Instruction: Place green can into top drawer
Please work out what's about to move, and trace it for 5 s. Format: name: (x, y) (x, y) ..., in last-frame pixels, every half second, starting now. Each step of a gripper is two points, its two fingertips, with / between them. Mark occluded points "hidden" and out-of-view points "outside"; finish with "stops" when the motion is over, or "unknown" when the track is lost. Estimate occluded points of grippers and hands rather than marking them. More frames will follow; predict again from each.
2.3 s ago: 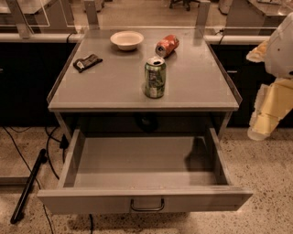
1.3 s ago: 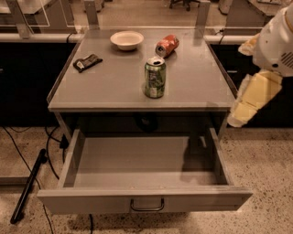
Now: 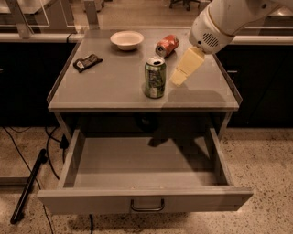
gripper with yellow fingers: (172, 86)/(190, 37) (172, 90)/(190, 41) (170, 96)/(187, 50) (165, 100)/(182, 57) (158, 102)/(176, 60) (152, 103)/(170, 63) (148, 103)/(165, 65) (144, 101)/(160, 67) (145, 93)/(151, 75) (146, 92)/(151, 76) (148, 92)/(153, 75)

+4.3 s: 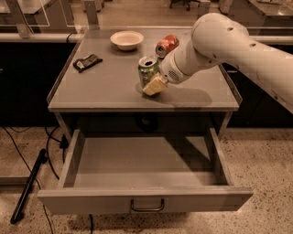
green can: (150, 76) (151, 76) (155, 77) (160, 79) (165, 81) (168, 89) (170, 97) (169, 109) (167, 118) (165, 126) (162, 142)
gripper with yellow fingers: (145, 92)/(151, 76) (147, 92)/(153, 76) (150, 93)/(156, 77) (154, 96)/(160, 78) (157, 98)/(163, 80) (158, 108)/(166, 88) (159, 118)/(168, 95) (157, 129)/(166, 107) (157, 136)/(165, 115) (156, 144)/(164, 124) (154, 157)/(161, 138)

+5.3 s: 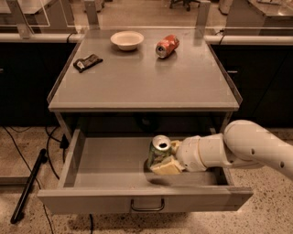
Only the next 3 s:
green can: (159, 154) (158, 161) (153, 164) (147, 161) (142, 159) stops
gripper with yellow fingers: (152, 169)/(159, 150) (151, 175)/(157, 157) (147, 176)/(153, 159) (141, 174)/(147, 156) (137, 171)/(142, 154) stops

